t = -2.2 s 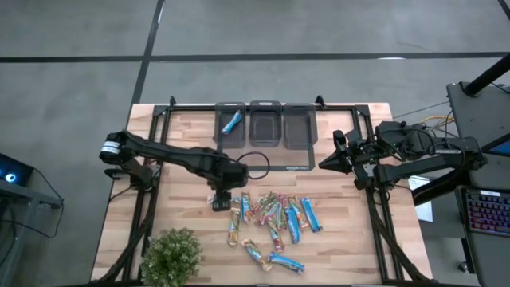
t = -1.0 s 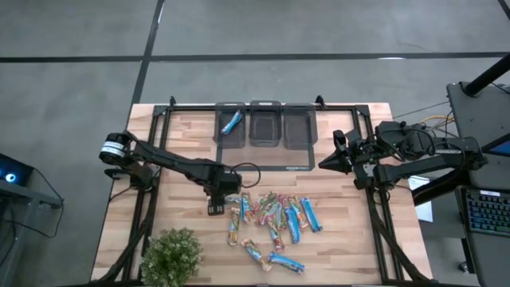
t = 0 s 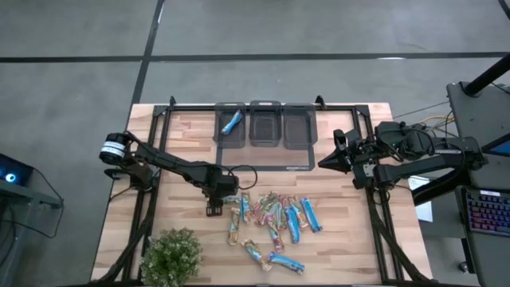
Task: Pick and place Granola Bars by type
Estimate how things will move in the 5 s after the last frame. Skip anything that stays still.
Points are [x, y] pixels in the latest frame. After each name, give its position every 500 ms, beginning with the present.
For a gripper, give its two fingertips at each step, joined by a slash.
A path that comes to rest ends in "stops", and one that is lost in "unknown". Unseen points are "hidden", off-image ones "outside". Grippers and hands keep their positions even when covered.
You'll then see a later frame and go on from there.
gold-wrapped granola bar: [224, 199] [224, 199] [224, 199] [224, 199] [224, 199] [224, 199] [224, 200] [224, 201] [224, 201] [231, 197] [245, 185]
robot's left gripper: [218, 195]/[219, 204] [218, 195]/[218, 204] [218, 195]/[218, 204] [218, 195]/[218, 204] [216, 196]/[216, 205] [216, 196]/[216, 205] [216, 199]/[216, 204] [216, 200]/[216, 203] [217, 200]/[217, 203] [224, 197]/[223, 200] [239, 183]/[239, 186]

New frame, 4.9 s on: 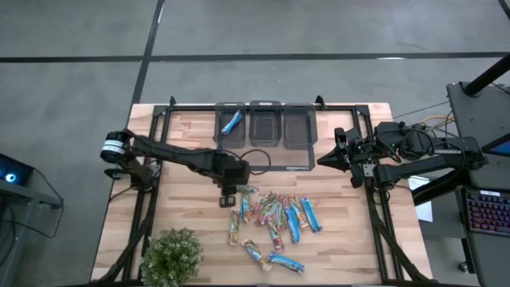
gold-wrapped granola bar: [242, 190] [254, 167] [266, 148] [279, 132] [292, 119] [301, 106] [300, 100] stops
robot's left gripper: [236, 187]/[236, 190] [248, 166]/[249, 169] [259, 149]/[259, 152] [268, 136]/[269, 139] [288, 121]/[289, 124] [295, 112]/[296, 114] [295, 109]/[297, 110] stops

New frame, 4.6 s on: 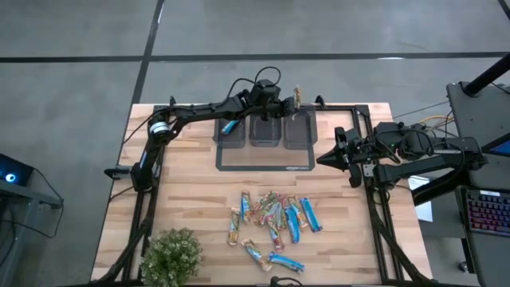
gold-wrapped granola bar: [296, 102] [297, 100] [298, 100] [299, 103] [300, 106] [301, 109] [300, 111] [298, 113] [298, 115] [298, 116] [297, 123]
robot's left gripper: [295, 111]/[297, 110] [295, 110]/[297, 109] [299, 105]/[301, 104] [306, 106]/[307, 105] [301, 115]/[303, 114] [301, 115]/[303, 114] [297, 119]/[299, 118] [296, 121]/[298, 120] stops

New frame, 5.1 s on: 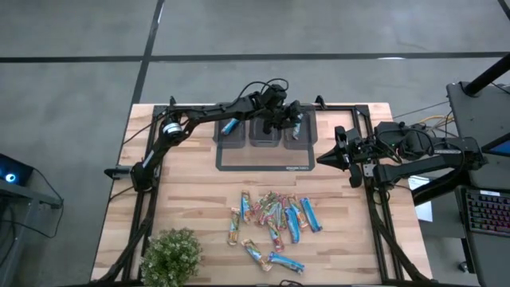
robot's left gripper: [295, 125]/[300, 122] [296, 125]/[299, 123] [299, 120]/[299, 120] [300, 112]/[300, 112] [295, 118]/[295, 118] [290, 136]/[290, 136] [266, 148]/[266, 148] [234, 151]/[234, 151] [227, 153]/[226, 154] stops
robot's right gripper: [316, 160]/[316, 160] [316, 160]/[316, 160] [316, 160]/[316, 160] [316, 160]/[316, 160] [316, 160]/[316, 160] [316, 161]/[316, 161] [314, 162]/[314, 162] [307, 166]/[307, 166] [303, 170]/[303, 170] [304, 181]/[304, 181] [302, 189]/[302, 189]

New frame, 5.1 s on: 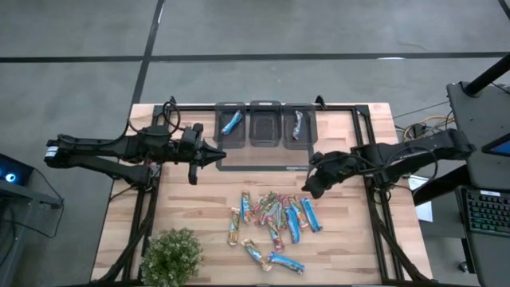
robot's right gripper: [302, 190]/[302, 190] [303, 197]/[306, 195] [305, 199]/[313, 194] [301, 201]/[311, 195] [301, 206]/[311, 200] [302, 208]/[312, 202] [303, 207]/[313, 202] [303, 207]/[313, 202] [302, 207]/[312, 202] [295, 206]/[306, 201] [299, 207]/[311, 203]

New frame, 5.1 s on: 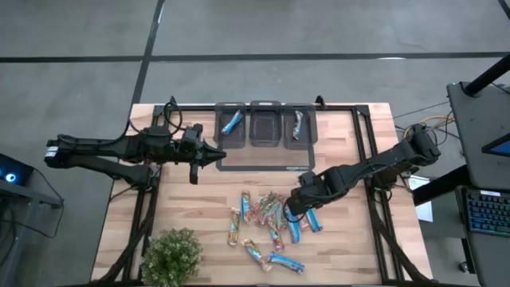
blue-wrapped granola bar: [311, 214] [311, 214] [311, 214] [311, 214] [311, 214] [309, 215] [309, 216] [309, 216] [309, 216] [309, 215] [306, 204]

